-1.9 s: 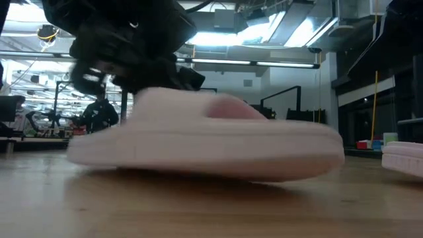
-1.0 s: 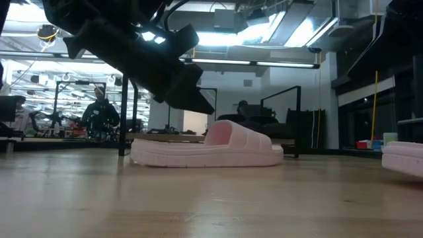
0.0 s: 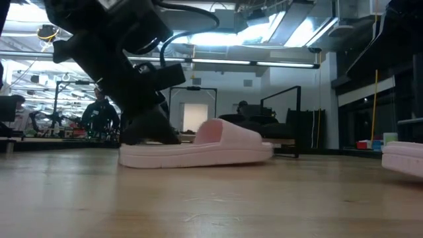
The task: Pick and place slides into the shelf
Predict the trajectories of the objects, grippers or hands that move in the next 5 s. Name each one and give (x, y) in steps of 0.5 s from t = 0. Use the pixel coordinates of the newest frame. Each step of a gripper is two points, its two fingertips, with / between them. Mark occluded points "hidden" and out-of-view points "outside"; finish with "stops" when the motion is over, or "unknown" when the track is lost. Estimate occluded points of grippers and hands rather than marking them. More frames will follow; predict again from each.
pink slide sandal: (198, 147) (207, 148) (215, 150) (218, 151) (218, 151) (218, 151) (218, 151) (220, 151) (234, 150) (253, 138) (255, 107)
robot's left gripper: (177, 142)/(177, 142) (181, 152)/(181, 152) (204, 132)/(204, 132) (214, 118)/(214, 118) (193, 97)/(193, 97) (158, 54)/(158, 54) (141, 72)/(141, 72) stops
robot's right gripper: (351, 77)/(350, 77) (351, 76)/(350, 77) (350, 75)/(349, 76) (304, 43)/(302, 45) (274, 62)/(274, 64) (247, 66)/(247, 66) (229, 100)/(232, 96) (236, 120)/(240, 113) (252, 133)/(254, 125) (258, 129)/(258, 128) (239, 83)/(239, 82)

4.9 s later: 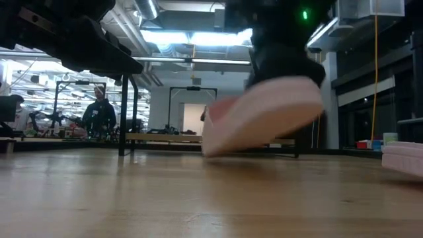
pink slide sandal: (261, 115) (238, 83) (208, 79) (196, 84) (201, 102) (200, 107) (199, 110) (200, 113) (201, 117) (200, 120) (199, 123)
robot's left gripper: (141, 70)/(141, 70) (142, 69)/(142, 69) (141, 69)/(141, 69) (138, 78)/(138, 78) (139, 84)/(139, 84) stops
robot's right gripper: (244, 104)/(244, 104) (229, 57)/(229, 56) (206, 68)/(206, 68) (198, 74)/(198, 73) (203, 90)/(203, 90) (203, 98)/(203, 97) (201, 99)/(201, 99) (203, 101)/(203, 100) (202, 107)/(202, 107) (203, 115)/(204, 114) (204, 115)/(204, 115)

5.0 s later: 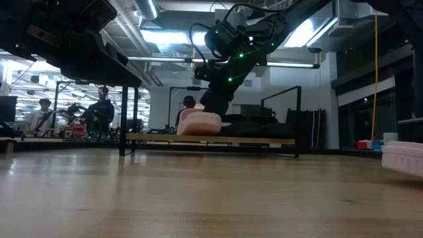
robot's left gripper: (140, 83)/(140, 83) (140, 83)/(140, 83) (140, 83)/(140, 83) (140, 83)/(140, 83) (140, 83)/(140, 83) (140, 83)/(140, 83) (140, 82)/(140, 82) (140, 82)/(140, 82) (139, 83)/(139, 83) (136, 80)/(136, 80) (156, 63)/(156, 63)
robot's right gripper: (204, 115)/(204, 115) (204, 116)/(205, 115) (204, 117)/(205, 115) (204, 117)/(204, 115) (204, 119)/(206, 112) (195, 98)/(198, 91) (187, 74)/(191, 69) (184, 71)/(189, 67) (182, 74)/(187, 70) (222, 51)/(228, 51) (282, 40)/(283, 41)

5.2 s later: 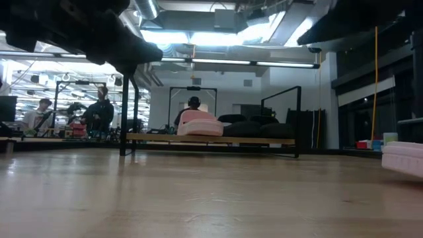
robot's left gripper: (161, 56)/(161, 56) (166, 61)/(166, 61) (166, 61)/(166, 61) (169, 64)/(169, 64) (172, 61)/(172, 61) (176, 64)/(176, 64) stops
robot's right gripper: (299, 40)/(298, 42) (323, 46)/(319, 48) (326, 38)/(319, 40) (350, 29)/(337, 35) (417, 49)/(401, 55) outside outside outside outside outside outside

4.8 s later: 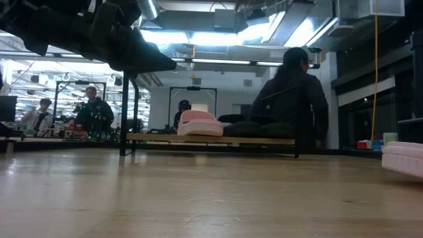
pink slide sandal: (410, 159) (410, 159) (410, 161) (397, 162) (406, 162) (408, 161) (404, 160) (399, 159) (395, 159) stops
robot's right gripper: outside outside outside outside outside outside/(422, 138) (370, 105)/(369, 105) (359, 91)/(358, 91) (413, 69)/(407, 76) (408, 60)/(387, 85) outside/(403, 93)

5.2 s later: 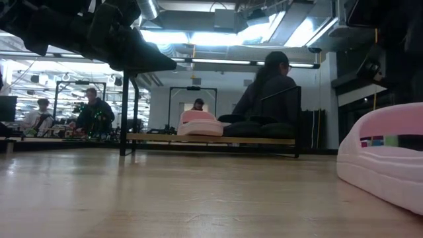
pink slide sandal: (395, 159) (395, 159) (395, 159) (395, 159) (395, 159) (395, 158) (396, 156) (383, 122) (368, 79) (295, 35) (249, 32)
robot's left gripper: (175, 66)/(175, 66) (175, 66)/(175, 66) (174, 64)/(174, 64) (163, 65)/(163, 65) (150, 67)/(150, 67) (150, 66)/(150, 66) (150, 67)/(150, 67) (150, 66)/(150, 66) (150, 66)/(150, 66) (147, 57)/(147, 57) (141, 36)/(141, 36)
robot's right gripper: (421, 50)/(396, 78) (404, 46)/(382, 72) outside/(384, 14) outside/(413, 44) outside outside outside outside (360, 87)/(360, 86) (284, 48)/(284, 48) (239, 32)/(240, 32)

